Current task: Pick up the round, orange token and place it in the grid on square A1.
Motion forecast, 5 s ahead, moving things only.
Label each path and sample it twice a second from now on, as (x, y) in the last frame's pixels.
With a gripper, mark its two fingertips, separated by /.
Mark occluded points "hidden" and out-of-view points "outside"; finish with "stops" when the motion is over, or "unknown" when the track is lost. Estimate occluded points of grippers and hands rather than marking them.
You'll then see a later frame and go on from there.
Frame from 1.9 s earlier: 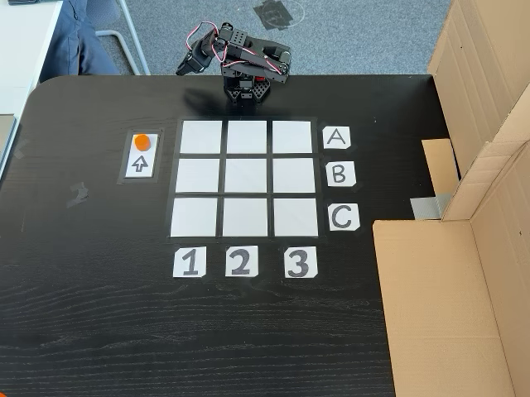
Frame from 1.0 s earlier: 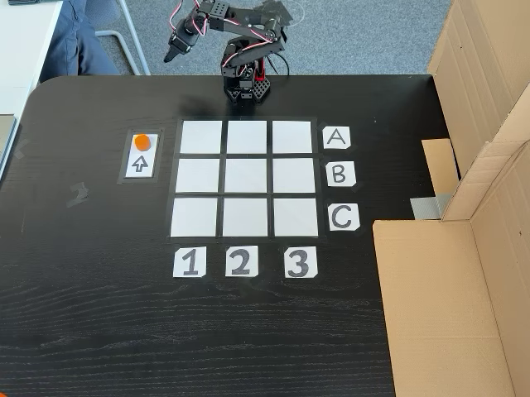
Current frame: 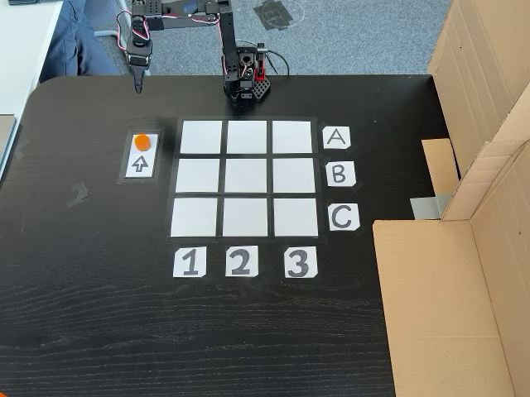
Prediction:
round orange token: (142, 142) (142, 142) (142, 142) (142, 142) (142, 142) (142, 142) (142, 141) (134, 133) (135, 117) (157, 110) (179, 104)
gripper: (141, 78)/(139, 92) (132, 102)/(131, 119) (141, 125)/(142, 143) (143, 130)/(144, 149) (143, 132)/(143, 151) (143, 136)/(143, 155) (143, 139)/(144, 148) (137, 135)/(137, 144) (131, 100)/(131, 108) (168, 88)/(171, 96) (183, 99)/(188, 107)

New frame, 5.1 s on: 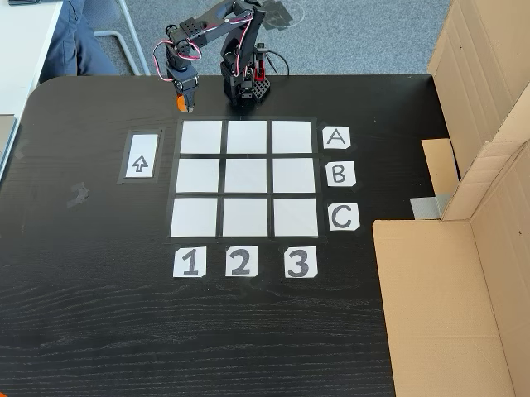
round orange token: (184, 103) (191, 118) (197, 127) (199, 129) stops
gripper: (183, 103)/(188, 111) (185, 121)/(192, 127) (197, 127)/(204, 133) (196, 130)/(204, 135) (196, 130)/(208, 139) (181, 131)/(197, 145) (151, 101)/(163, 118) (154, 51)/(158, 68) (172, 50)/(168, 64) (176, 64)/(172, 76) (183, 75)/(179, 85)

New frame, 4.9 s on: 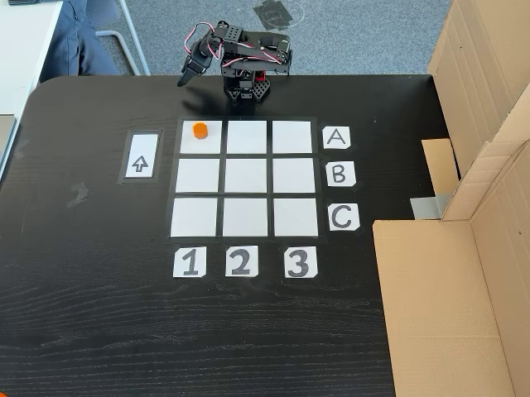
gripper: (182, 74)/(178, 85) (181, 74)/(180, 79) (181, 73)/(180, 76) (181, 71)/(181, 71) stops

